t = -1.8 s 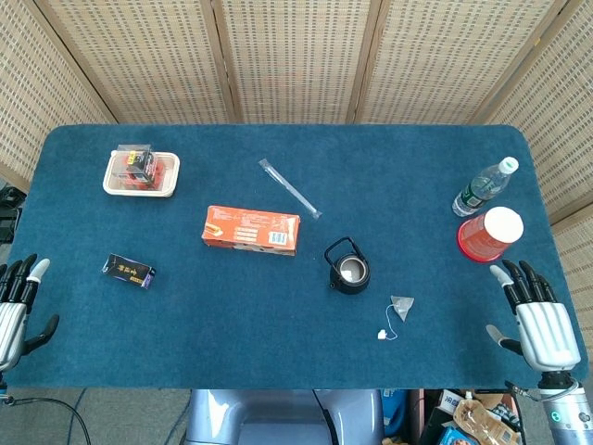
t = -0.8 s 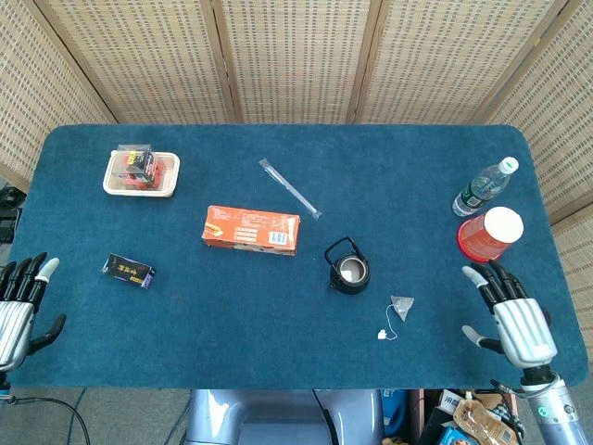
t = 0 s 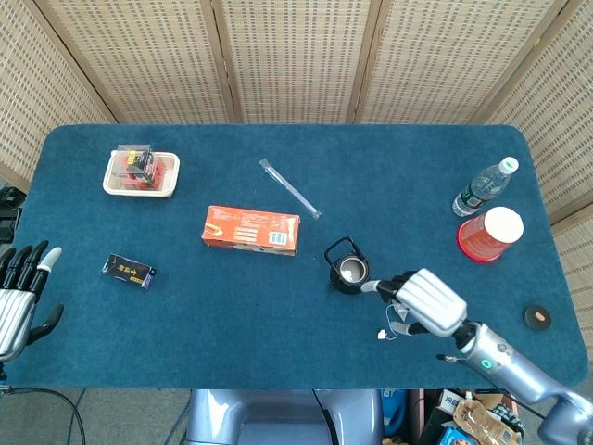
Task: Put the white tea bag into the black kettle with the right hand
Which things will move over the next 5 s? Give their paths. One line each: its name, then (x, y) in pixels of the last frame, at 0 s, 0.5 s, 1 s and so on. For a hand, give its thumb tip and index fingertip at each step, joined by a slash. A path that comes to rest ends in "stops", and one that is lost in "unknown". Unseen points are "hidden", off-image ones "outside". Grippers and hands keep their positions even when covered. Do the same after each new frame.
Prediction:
left robot hand: (61, 305)/(59, 249) (64, 301)/(63, 245) (64, 302)/(63, 246) (65, 303)/(65, 247) (67, 304)/(67, 248) stops
right robot hand: (391, 325)/(362, 288) (370, 332)/(339, 307) (369, 334)/(349, 318) (369, 334)/(356, 325) (373, 334)/(362, 327) (378, 336)/(369, 329) (379, 336)/(373, 332) (380, 337)/(376, 333) (380, 337)/(378, 334) stops

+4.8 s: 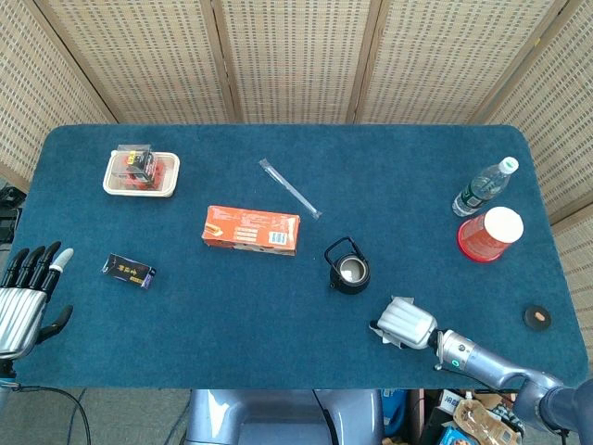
white tea bag: (401, 308) (401, 308) hidden (364, 292) (378, 266) (379, 271) (373, 273) (371, 273) (355, 270) stops
left robot hand: (70, 306)/(71, 249) (72, 307)/(72, 251) (75, 309)/(76, 253) (81, 311)/(83, 256) (82, 311)/(84, 257) (82, 313)/(83, 259) (80, 314)/(81, 260) (78, 314)/(79, 260) (76, 315)/(76, 261) (73, 312)/(74, 258) (72, 310)/(74, 255)
right robot hand: (384, 339)/(382, 336) (382, 324)/(380, 320) (383, 296)/(381, 290) (386, 266)/(384, 259) (387, 248)/(384, 241) (378, 251)/(374, 244) (371, 250)/(367, 243) (362, 249)/(358, 241) (358, 252)/(354, 246) (363, 271)/(358, 264) (372, 297)/(362, 278)

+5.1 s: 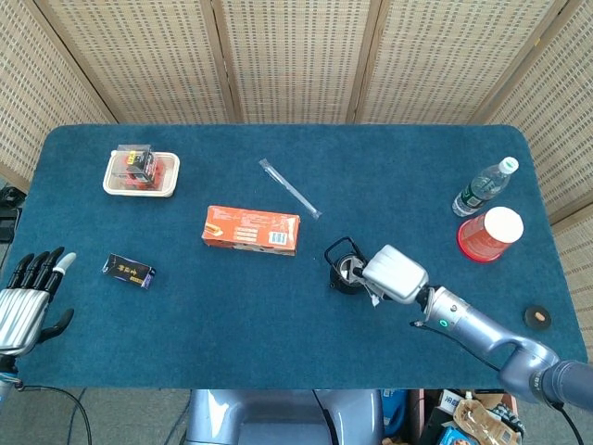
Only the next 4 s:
left robot hand: (72, 310)/(74, 254) (74, 310)/(77, 255) (76, 309)/(79, 253) (76, 310)/(79, 255) (75, 312)/(78, 258) (74, 313)/(76, 258) (68, 311)/(67, 255) (57, 310)/(49, 253) (61, 313)/(50, 259)
right robot hand: (374, 302)/(362, 280) (379, 296)/(356, 275) (382, 291)/(358, 271) (381, 289)/(357, 270) (382, 291)/(357, 273) (381, 287)/(355, 268) (393, 274)/(368, 248) (441, 265)/(430, 220) (464, 286)/(470, 238)

